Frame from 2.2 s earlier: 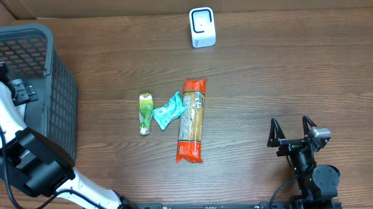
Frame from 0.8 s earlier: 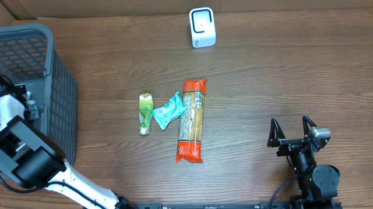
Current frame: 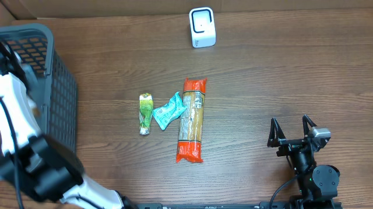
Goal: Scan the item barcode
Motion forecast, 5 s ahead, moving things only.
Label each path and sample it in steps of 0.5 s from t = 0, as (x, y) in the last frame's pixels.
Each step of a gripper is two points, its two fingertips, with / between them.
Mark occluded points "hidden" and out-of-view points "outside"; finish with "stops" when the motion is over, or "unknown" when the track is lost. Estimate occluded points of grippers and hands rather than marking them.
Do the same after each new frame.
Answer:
white tube with gold cap: (23, 86) (30, 42) (146, 65) (202, 84) (219, 101) (231, 113) (227, 111) stops
robot's left gripper: (17, 85)/(17, 84) (31, 40)/(32, 39) (169, 66)/(169, 66) (224, 97)/(224, 97) (219, 108)/(237, 106) (164, 75)/(186, 72) (107, 97)/(133, 95) (92, 100)/(131, 99) (100, 95)/(137, 95) (108, 98)/(142, 99) (113, 85)/(145, 89)

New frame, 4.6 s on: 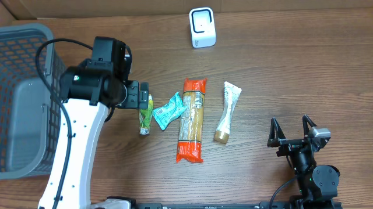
robot's left gripper: (109, 98)/(143, 99) (111, 87)/(143, 90) (88, 94)/(118, 92) stops
robot's right gripper: (273, 119)/(302, 116) (273, 119)/(302, 116) (273, 119)/(302, 116) (273, 119)/(302, 116) (273, 119)/(302, 116) (273, 119)/(302, 116) (275, 117)/(304, 115) (268, 118)/(297, 110) (253, 97)/(279, 89) (234, 91)/(249, 91) (230, 108)/(242, 110)

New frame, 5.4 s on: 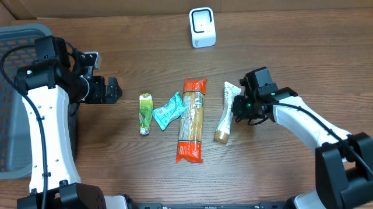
robot's right gripper: (233, 110)/(238, 111) (233, 109)/(235, 109) (228, 97)/(230, 97) (225, 99)/(227, 99) (214, 107)/(216, 106) (213, 104)/(225, 101) (222, 114)/(240, 113) (219, 123)/(235, 121) (226, 121)/(239, 120) (225, 104)/(242, 101) (213, 133)/(229, 129)

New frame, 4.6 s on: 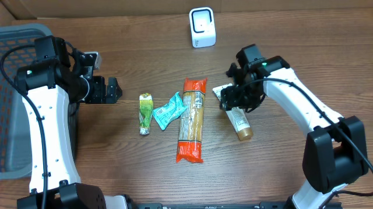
white tube with gold cap: (234, 111) (234, 111) (241, 100) (245, 87) (246, 87) (249, 93) (249, 101) (247, 101) (245, 102) (243, 85) (241, 69)
robot's right gripper: (220, 109)/(237, 107) (217, 138)/(233, 135) (240, 112)/(258, 114) (245, 82)/(263, 90) (243, 84)/(256, 93) (243, 98)/(251, 99) (253, 102)/(271, 102) (247, 101)/(262, 102) (245, 105)/(247, 105) (239, 105)/(239, 105) (226, 87)/(227, 87)

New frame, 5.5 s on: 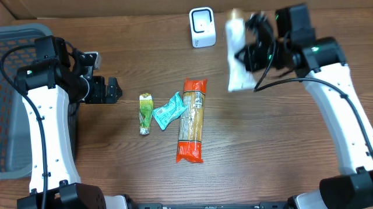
white tube with gold cap: (238, 52) (235, 28) (227, 16) (224, 13) (223, 15) (246, 25) (285, 40) (296, 85) (298, 96) stops
robot's right gripper: (238, 52)/(239, 52) (247, 18)/(248, 18) (233, 12)/(234, 11) (229, 19)/(230, 18) (229, 19)/(230, 19) (226, 29)/(226, 28) (279, 37)/(279, 37) (294, 93)/(294, 94) (283, 91)/(298, 113) (238, 88)/(262, 94) (195, 122)/(217, 110)

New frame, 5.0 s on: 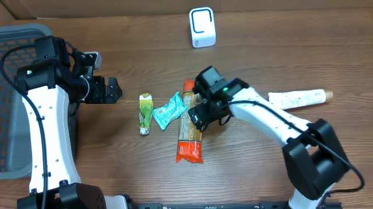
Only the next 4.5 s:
spaghetti pack with orange ends: (192, 120) (192, 120) (192, 120) (192, 120) (192, 121) (200, 118) (221, 110) (225, 108) stops
robot's right gripper: (195, 122)/(217, 110) (198, 120)/(215, 110) (210, 117)/(228, 109) (200, 105)/(222, 100) (193, 117)/(215, 106) (206, 113)/(229, 103) (223, 105)/(247, 99) (222, 114)/(227, 113) (231, 107)/(233, 107) (222, 113)/(233, 108)

